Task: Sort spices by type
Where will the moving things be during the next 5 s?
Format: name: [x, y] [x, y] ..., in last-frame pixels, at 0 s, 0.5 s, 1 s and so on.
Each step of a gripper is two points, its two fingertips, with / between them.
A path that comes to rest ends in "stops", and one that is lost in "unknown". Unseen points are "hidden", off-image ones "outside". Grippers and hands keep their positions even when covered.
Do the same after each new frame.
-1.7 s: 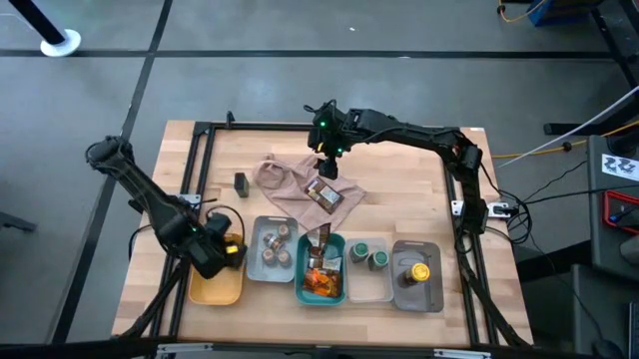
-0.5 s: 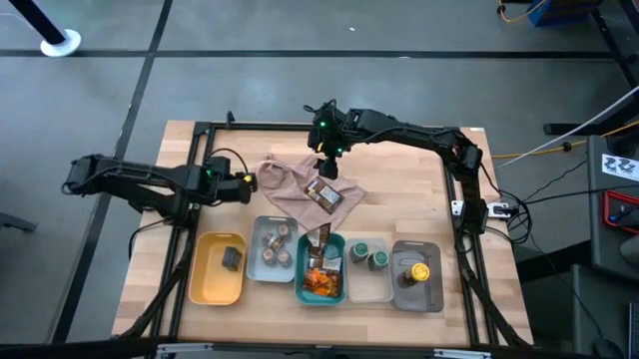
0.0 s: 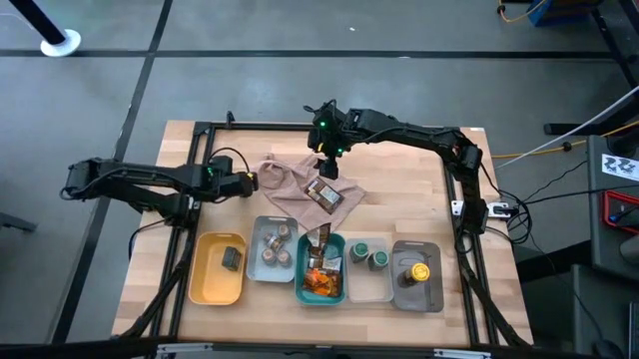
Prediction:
robot's left gripper: [236, 177]/[246, 177] [236, 179]/[246, 179] [236, 181]/[246, 181] [240, 181]/[247, 182] [243, 180]/[249, 182] [226, 220]/[232, 221] [211, 245]/[217, 247] [205, 243]/[212, 244] [214, 252]/[221, 253] [220, 258]/[228, 261] [220, 259]/[228, 263]

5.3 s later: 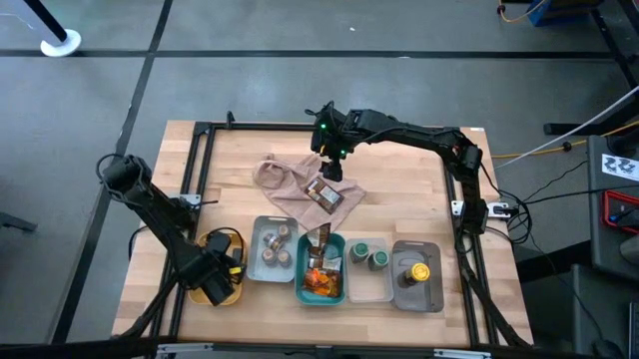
brown spice packet with white label: [323, 194] [323, 194] [323, 194] [323, 194] [323, 194] [323, 194] [321, 192] [314, 187] [292, 172] [266, 153] [256, 145]
robot's left gripper: [218, 258]/[230, 263] [222, 252]/[234, 258] [234, 229]/[243, 237] [237, 223]/[246, 232] [237, 223]/[246, 232] [237, 223]/[246, 232] [237, 223]/[246, 232] [239, 220]/[247, 229] [247, 195]/[257, 200] [245, 175]/[257, 180] [247, 169]/[260, 176]
robot's right gripper: [321, 171]/[322, 157] [325, 174]/[327, 160] [319, 184]/[320, 170] [319, 189]/[324, 177] [318, 192]/[323, 180] [318, 193]/[322, 183] [318, 188]/[318, 188] [312, 182]/[312, 182] [289, 165]/[289, 164] [258, 140]/[258, 140] [249, 127]/[249, 127]

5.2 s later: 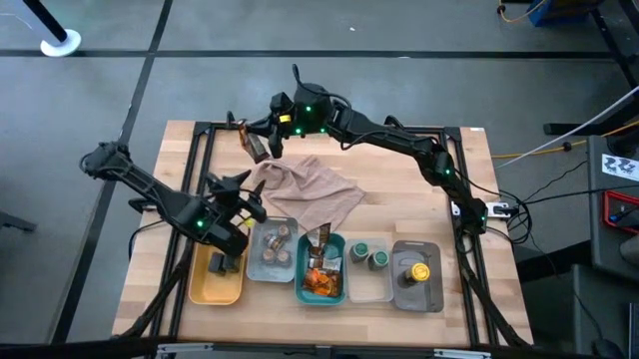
brown spice packet with white label: [253, 143] [251, 147] [248, 142] [245, 122] [244, 100] [244, 95] [244, 97] [240, 102] [237, 107] stops
robot's left gripper: [252, 170]/[265, 179] [257, 168]/[270, 175] [254, 162]/[266, 168] [242, 149]/[254, 156] [223, 136]/[236, 143] [223, 129]/[239, 136] [233, 129]/[246, 135] [235, 117]/[249, 122] [235, 106]/[249, 111] [239, 109]/[241, 109] [239, 110]/[240, 111]
robot's right gripper: [248, 127]/[248, 127] [246, 133]/[246, 133] [245, 132]/[245, 132] [245, 106]/[245, 106] [247, 83]/[247, 83] [249, 78]/[249, 78] [248, 80]/[248, 79] [243, 90]/[243, 89] [241, 94]/[241, 94] [241, 95]/[241, 95] [237, 103]/[239, 98]

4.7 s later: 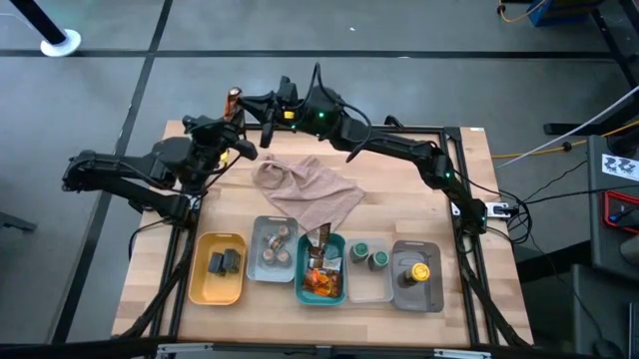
brown spice packet with white label: [234, 110] [241, 120] [274, 174] [298, 253] [300, 276] [310, 261] [308, 254] stops
robot's left gripper: [239, 109]/[240, 110] [242, 116]/[243, 117] [282, 170]/[283, 170] [299, 260]/[299, 260] [305, 284]/[305, 283] [304, 265]/[308, 263] [305, 256]/[312, 254] [273, 194]/[276, 197] [226, 159]/[227, 169] [238, 172]/[239, 181] [241, 180]/[242, 189]
robot's right gripper: [240, 96]/[240, 96] [242, 106]/[246, 97] [289, 93]/[293, 83] [314, 105]/[318, 96] [314, 104]/[318, 95] [314, 104]/[318, 95] [314, 104]/[318, 95] [342, 91]/[346, 80] [367, 119]/[370, 109] [377, 151]/[380, 143] [391, 168]/[394, 161]

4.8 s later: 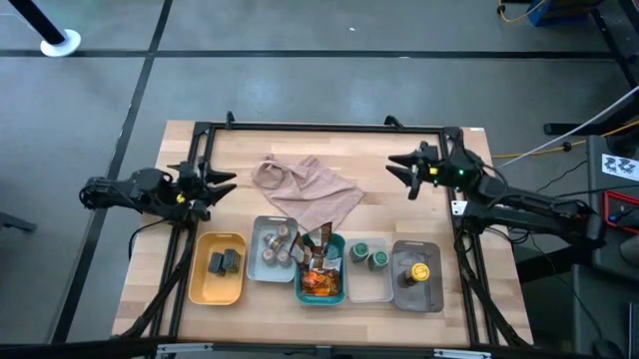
robot's left gripper: [236, 176]/[236, 185] [249, 186]/[249, 194] stops
robot's right gripper: [386, 165]/[388, 158] [393, 176]/[396, 169] [393, 183]/[394, 175] [403, 176]/[405, 167] [414, 170]/[417, 161] [404, 176]/[408, 168] stops

